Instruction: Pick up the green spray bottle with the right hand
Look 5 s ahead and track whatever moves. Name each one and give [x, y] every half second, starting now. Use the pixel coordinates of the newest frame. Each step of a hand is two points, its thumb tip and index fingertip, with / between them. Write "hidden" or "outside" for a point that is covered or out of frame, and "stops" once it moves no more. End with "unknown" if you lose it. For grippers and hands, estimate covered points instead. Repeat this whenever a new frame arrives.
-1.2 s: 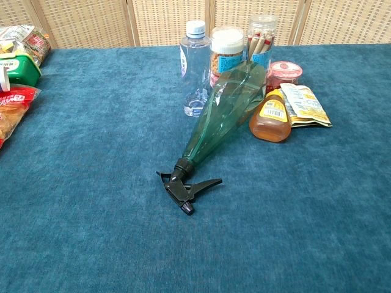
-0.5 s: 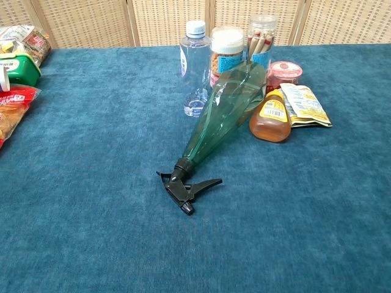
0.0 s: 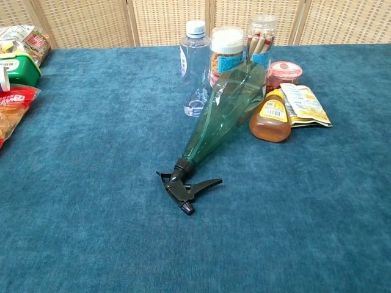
green spray bottle: [218, 125] [218, 125] [218, 125] [218, 125] [218, 125] [218, 125] [218, 125] [220, 127] [244, 130] [282, 121] [298, 85]
honey bottle with yellow cap: [271, 118] [271, 118] [271, 118] [271, 118] [271, 118] [271, 118] [271, 118] [272, 118] [292, 123] [319, 129] [319, 129]
yellow and white packets: [304, 106] [304, 106] [304, 106] [304, 106] [304, 106] [304, 106] [304, 106] [305, 106] [314, 106] [327, 105] [327, 105]
silver five-fingered robot hand: outside [387, 135]/[348, 40] [321, 142]/[268, 53] [276, 148]/[210, 66] [253, 163]/[181, 101] [239, 165]/[168, 116] [234, 163]/[167, 123] [230, 165]/[168, 136] [234, 167]/[186, 144] [250, 157]/[214, 129] [251, 112]/[219, 78]

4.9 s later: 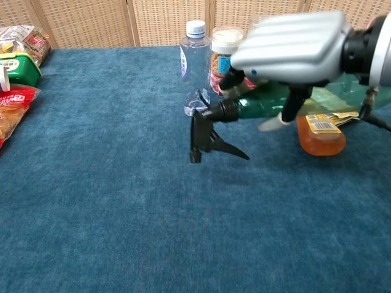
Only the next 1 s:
green spray bottle: [302, 102] [278, 20] [281, 1]
silver five-fingered robot hand: [259, 128]/[223, 93] [218, 48]/[202, 18] outside

